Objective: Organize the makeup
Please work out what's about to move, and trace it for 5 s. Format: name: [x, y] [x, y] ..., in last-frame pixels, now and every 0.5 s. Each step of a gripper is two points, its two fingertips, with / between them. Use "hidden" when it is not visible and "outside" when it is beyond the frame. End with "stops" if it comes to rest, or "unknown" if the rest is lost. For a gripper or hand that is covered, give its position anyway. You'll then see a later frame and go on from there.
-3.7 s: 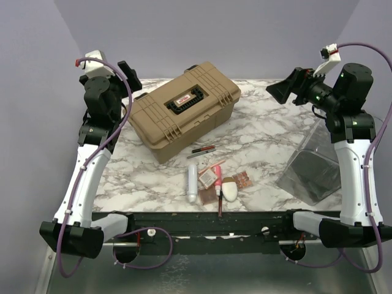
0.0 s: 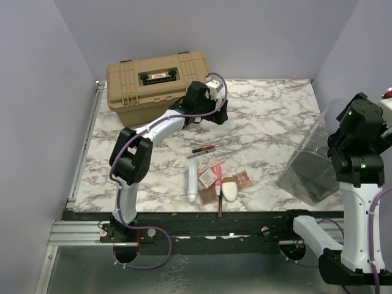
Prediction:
clear makeup organizer with hinged lid: [321, 154] [321, 154] [321, 154] [319, 151] [312, 141] [305, 133] [300, 128] [295, 126] [295, 126] [287, 118] [281, 111]
robot's left gripper: [212, 111]/[227, 118] [244, 99]/[259, 110] [274, 110]/[288, 123] [277, 114]/[291, 126] [259, 116]/[276, 125] [244, 111]/[262, 120] [243, 111]/[261, 120] [241, 113]/[258, 123] [245, 120]/[260, 132] [240, 129]/[254, 141] [239, 128]/[253, 140]
robot's right gripper: [361, 112]/[387, 133] [371, 106]/outside [367, 120]/[385, 143] [359, 116]/[378, 139] [342, 106]/[362, 123] [323, 94]/[344, 105] [307, 90]/[327, 96] [308, 87]/[328, 96] [322, 111]/[342, 127] [305, 112]/[323, 125] [301, 100]/[320, 110]

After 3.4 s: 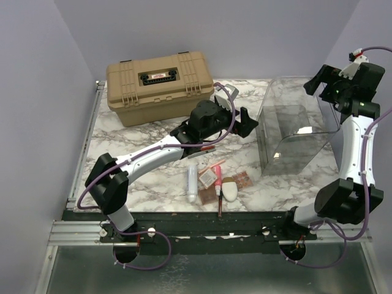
clear makeup organizer with hinged lid: [295, 126] [295, 126] [289, 120] [281, 112] [282, 111] [283, 111] [279, 112] [271, 113] stops
robot's left gripper: [240, 113]/[257, 122] [245, 119]/[259, 131] [241, 127]/[256, 139] [239, 129]/[253, 140] [258, 122]/[272, 136] [271, 129]/[285, 144] [271, 133]/[285, 149] [258, 133]/[274, 148] [219, 121]/[235, 127] [233, 124]/[242, 123] [238, 125]/[243, 121]
robot's right gripper: [304, 85]/[324, 92] [325, 102]/[347, 117] [309, 116]/[327, 130] [300, 101]/[319, 111] [318, 86]/[340, 97] [296, 88]/[313, 94] [285, 87]/[302, 88] [289, 79]/[309, 83] [287, 89]/[307, 94] [285, 93]/[305, 98] [285, 93]/[305, 98]

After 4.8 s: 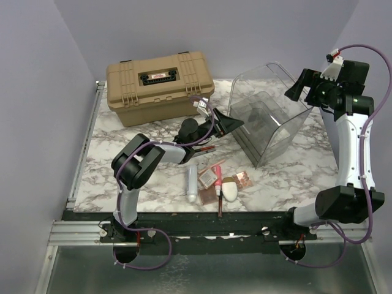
clear makeup organizer with hinged lid: [271, 113] [271, 113] [273, 112] [274, 112] [276, 112] [278, 110] [279, 109] [281, 108] [281, 108] [281, 107] [281, 105]
robot's left gripper: [237, 125]/[243, 121] [241, 127]/[246, 123] [244, 124]/[247, 121] [245, 124]/[248, 121] [246, 119]/[248, 117] [247, 115]/[249, 114] [250, 110]/[251, 109] [250, 110]/[252, 109] [250, 109]/[252, 108] [247, 109]/[251, 110] [250, 122]/[259, 130]
robot's right gripper: [285, 93]/[305, 98] [285, 93]/[304, 98] [286, 94]/[305, 99] [294, 82]/[315, 87] [294, 88]/[317, 90] [302, 103]/[330, 101] [315, 109]/[344, 114] [287, 119]/[301, 125] [278, 115]/[288, 121] [282, 103]/[288, 109] [295, 82]/[302, 90]

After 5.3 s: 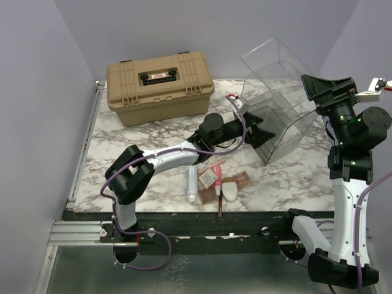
clear makeup organizer with hinged lid: [281, 104] [282, 103] [283, 101] [285, 100] stops
robot's left gripper: [262, 119]/[273, 132] [260, 124]/[273, 136] [258, 120]/[270, 133] [257, 120]/[269, 134] [257, 120]/[269, 134] [255, 121]/[268, 134] [250, 127]/[263, 140] [273, 86]/[287, 101] [292, 64]/[307, 79] [297, 59]/[312, 71] [295, 59]/[310, 68]
robot's right gripper: [305, 75]/[312, 86] [317, 66]/[320, 82] [324, 59]/[326, 77] [333, 54]/[336, 74] [333, 52]/[341, 73] [325, 53]/[337, 72] [325, 53]/[338, 72] [325, 55]/[335, 74] [327, 56]/[337, 74] [327, 60]/[337, 78] [328, 71]/[343, 83]

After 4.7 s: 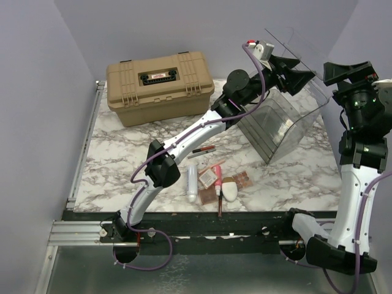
clear makeup organizer with hinged lid: [287, 99] [287, 99] [287, 99] [287, 99] [292, 94] [296, 91] stops
robot's left gripper: [297, 59]/[312, 69] [295, 58]/[310, 67] [294, 58]/[309, 67] [292, 62]/[306, 70] [285, 83]/[299, 92] [270, 100]/[284, 111] [247, 113]/[263, 125] [215, 121]/[234, 129] [185, 143]/[205, 145] [177, 160]/[195, 159] [176, 166]/[194, 165]
robot's right gripper: [327, 63]/[340, 80] [327, 84]/[340, 91] [316, 93]/[324, 98] [321, 80]/[328, 89] [332, 77]/[336, 88] [332, 77]/[337, 90] [326, 79]/[335, 94] [309, 99]/[322, 110] [288, 117]/[300, 121] [280, 125]/[294, 127] [280, 126]/[296, 128]

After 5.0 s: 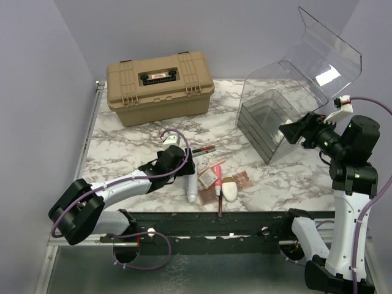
slim white bottle: [192, 183] [192, 183] [192, 183] [191, 182] [192, 178] [198, 169] [203, 160] [206, 156] [208, 153] [216, 136] [243, 134]
robot's left gripper: [176, 166]/[194, 165] [177, 167]/[194, 166] [181, 176]/[196, 175] [188, 186]/[198, 186] [183, 183]/[191, 184] [191, 169]/[199, 170] [203, 163]/[209, 165] [206, 162]/[212, 164] [205, 162]/[213, 164] [192, 154]/[206, 156] [188, 156]/[203, 157]
robot's right gripper: [280, 126]/[296, 128] [246, 133]/[262, 130] [224, 136]/[243, 133] [209, 147]/[225, 145] [203, 154]/[219, 153] [197, 152]/[211, 153] [198, 151]/[210, 153] [200, 148]/[209, 150] [202, 148]/[208, 149] [211, 124]/[220, 125] [244, 119]/[254, 120]

